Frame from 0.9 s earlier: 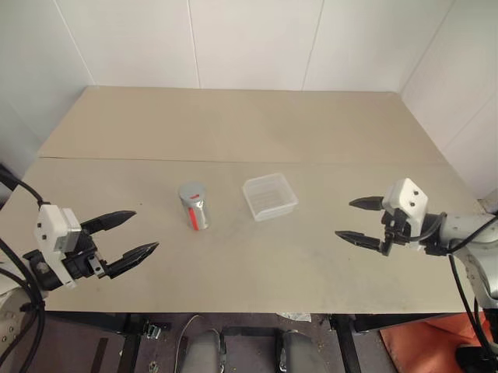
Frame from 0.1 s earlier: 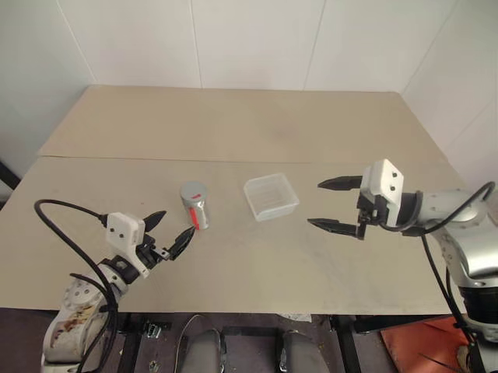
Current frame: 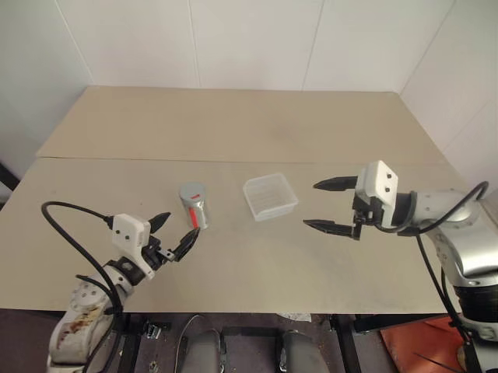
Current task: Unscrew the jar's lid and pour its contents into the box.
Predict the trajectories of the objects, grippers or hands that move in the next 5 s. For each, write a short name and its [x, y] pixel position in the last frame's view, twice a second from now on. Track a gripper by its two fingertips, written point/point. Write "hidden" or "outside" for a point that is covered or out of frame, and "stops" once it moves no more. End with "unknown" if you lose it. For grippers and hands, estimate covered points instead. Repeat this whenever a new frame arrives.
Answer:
clear jar with red stripe: [195, 208] [195, 208] [195, 206] [195, 204] [215, 177] [224, 176] [221, 183] [215, 191] [212, 187] [211, 180] [200, 176]
gray lid with red mark: [192, 192] [192, 192] [193, 189] [194, 186] [211, 153] [221, 151] [217, 157] [212, 164] [209, 161] [209, 155] [195, 151]
left gripper: [170, 212]/[200, 228] [185, 200]/[215, 210] [186, 196]/[211, 203] [187, 192]/[208, 196] [212, 163]/[224, 181] [222, 162]/[232, 182] [219, 167]/[230, 190] [216, 173]/[226, 199] [215, 170]/[224, 194] [214, 165]/[223, 187] [202, 161]/[213, 182]
right gripper: [313, 186]/[303, 221] [298, 191]/[291, 227] [289, 189]/[281, 226] [281, 186]/[272, 225] [228, 141]/[210, 173] [219, 132]/[199, 163] [209, 134]/[201, 169] [196, 137]/[204, 177] [199, 131]/[195, 172] [206, 129]/[188, 164] [253, 120]/[233, 149]

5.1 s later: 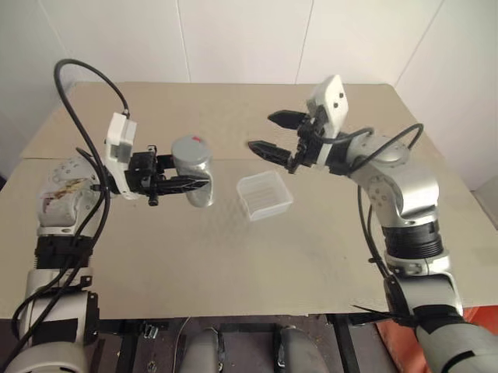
clear jar with red stripe: [196, 176] [212, 177] [208, 177] [206, 178] [208, 179] [211, 175] [229, 155] [248, 134] [264, 131] [245, 128] [224, 151]
gray lid with red mark: [191, 150] [209, 152] [205, 152] [202, 152] [204, 153] [213, 158] [259, 181] [305, 204] [333, 218] stops
left gripper: [198, 160]/[210, 181] [215, 163]/[225, 184] [212, 162]/[221, 183] [210, 163]/[219, 184] [211, 163]/[220, 185] [216, 161]/[225, 180] [235, 147]/[244, 158] [255, 133]/[263, 135] [270, 134]/[279, 134] [247, 130]/[257, 122] [225, 152]/[226, 144]
right gripper: [268, 117]/[247, 144] [203, 120]/[178, 159] [217, 128]/[198, 166] [232, 128]/[214, 167] [206, 134]/[189, 172] [204, 141]/[191, 167] [245, 155]/[230, 179] [285, 169]/[268, 192] [308, 176]/[291, 197] [308, 170]/[289, 191] [305, 165]/[285, 186]

